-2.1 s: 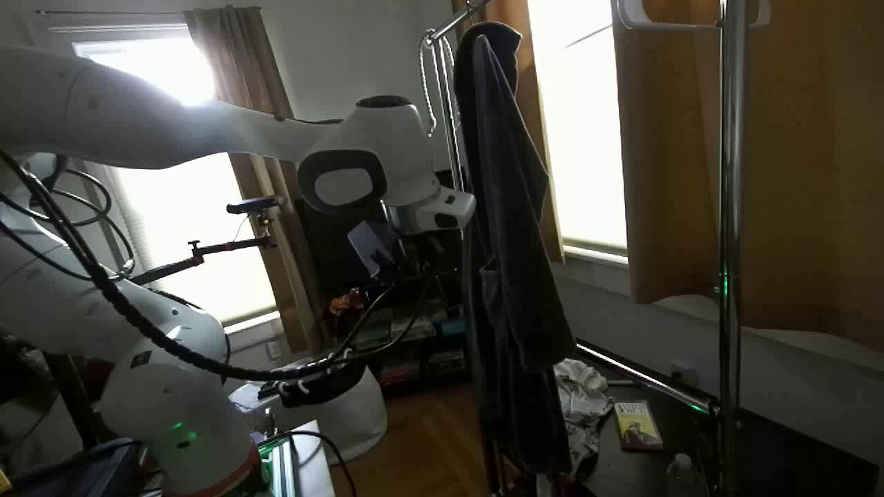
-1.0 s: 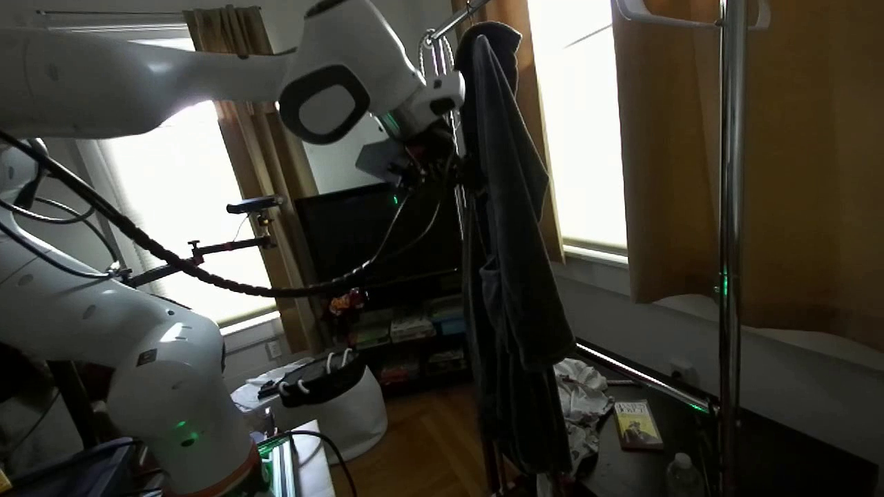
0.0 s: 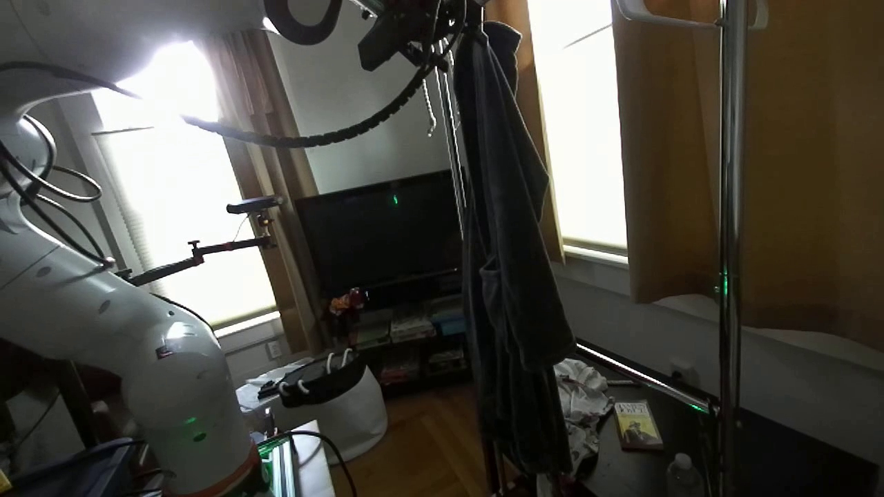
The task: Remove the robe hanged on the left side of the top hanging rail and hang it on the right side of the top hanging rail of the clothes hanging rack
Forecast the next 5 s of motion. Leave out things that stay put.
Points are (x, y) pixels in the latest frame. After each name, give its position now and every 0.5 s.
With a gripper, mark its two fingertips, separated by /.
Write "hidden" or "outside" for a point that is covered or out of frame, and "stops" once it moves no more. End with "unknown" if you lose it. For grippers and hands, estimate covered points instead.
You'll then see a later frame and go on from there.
dark grey robe on hanger: (514, 262) (514, 262) (514, 262) (514, 262) (512, 261) (510, 260) (487, 260) (468, 249) (458, 226) (427, 253) (407, 303)
chrome clothes rack: (597, 255) (597, 255) (597, 255) (597, 255) (597, 255) (597, 255) (581, 257) (571, 258) (581, 257) (592, 256) (594, 255)
white plastic hanger: (691, 6) (691, 6) (692, 6) (693, 6) (690, 6) (689, 6) (672, 9) (665, 13) (672, 13) (679, 12) (684, 13)
gripper: (486, 46)/(449, 69) (475, 5)/(440, 40) (477, 17)/(442, 45) (492, 32)/(456, 55) (499, 56)/(464, 74) (489, 71)/(475, 78) (454, 81)/(451, 82) (445, 54)/(441, 55) (436, 30)/(433, 31) (406, 54)/(403, 55) (398, 134)/(396, 134)

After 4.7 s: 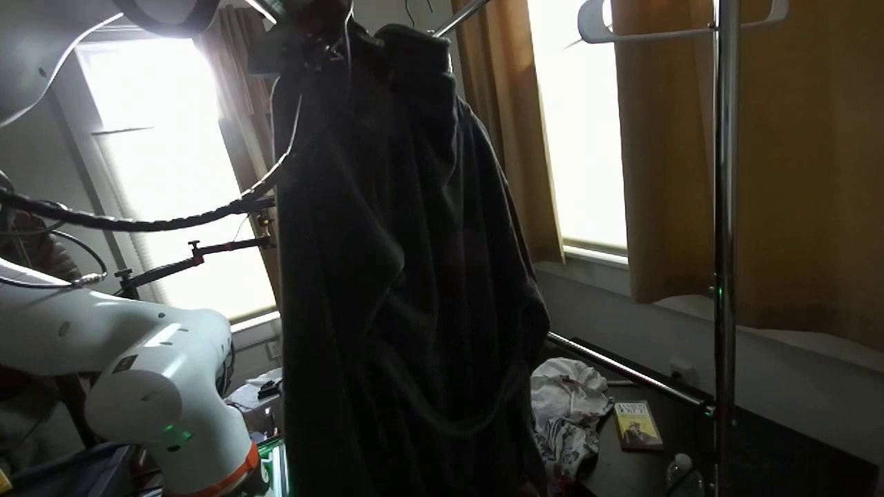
dark grey robe on hanger: (405, 283) (408, 320) (438, 351) (514, 367) (555, 387) (632, 438) (648, 435) (647, 418) (649, 413) (666, 376) (689, 341)
gripper: (400, 90)/(398, 90) (402, 165)/(401, 164) (433, 195)/(432, 194) (523, 227)/(522, 225) (542, 249)/(541, 246) (628, 323)/(627, 318) (684, 340)/(683, 334) (662, 305)/(660, 301) (656, 286)/(652, 282) (659, 257)/(655, 254) (712, 207)/(706, 204)

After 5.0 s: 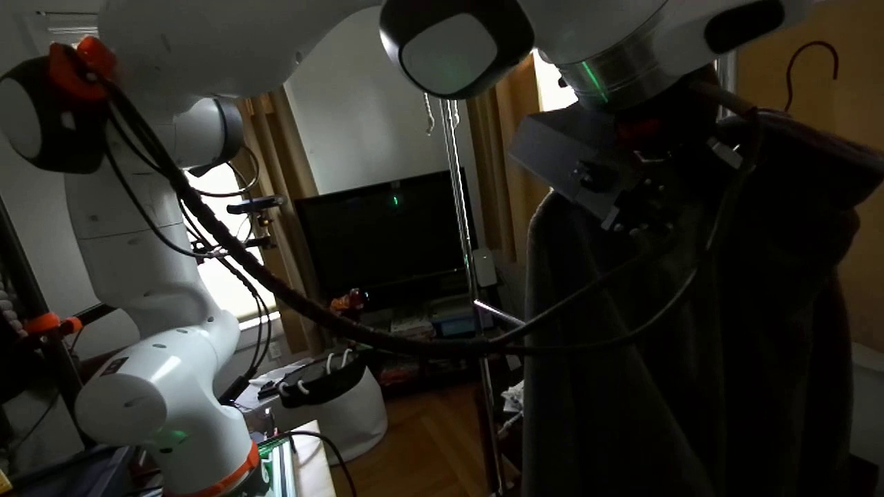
dark grey robe on hanger: (689, 341) (700, 330) (728, 273) (745, 252) (745, 242) (739, 220) (720, 202) (711, 211) (733, 220) (754, 226) (761, 229)
gripper: (712, 207)/(706, 204) (717, 199)/(712, 196) (734, 79)/(726, 78) outside outside outside outside outside outside outside outside

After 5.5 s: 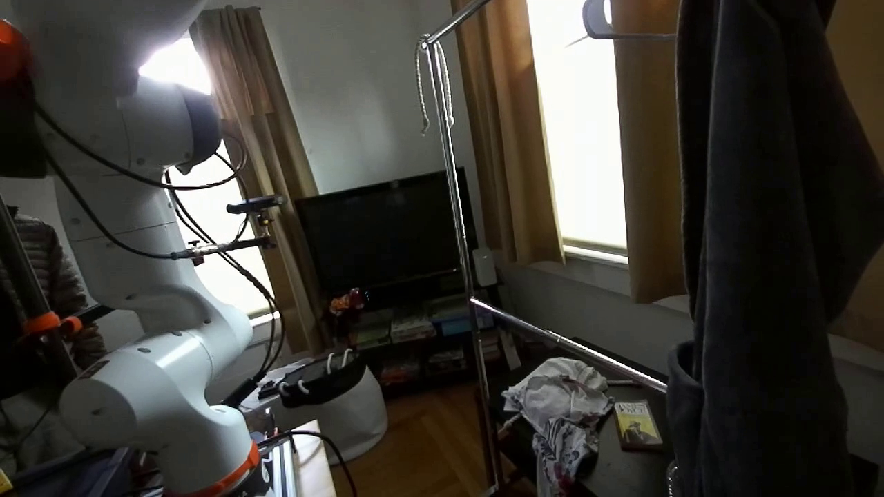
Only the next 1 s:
gripper: outside/(813, 6) (571, 163)/(508, 153) (445, 201)/(405, 184)

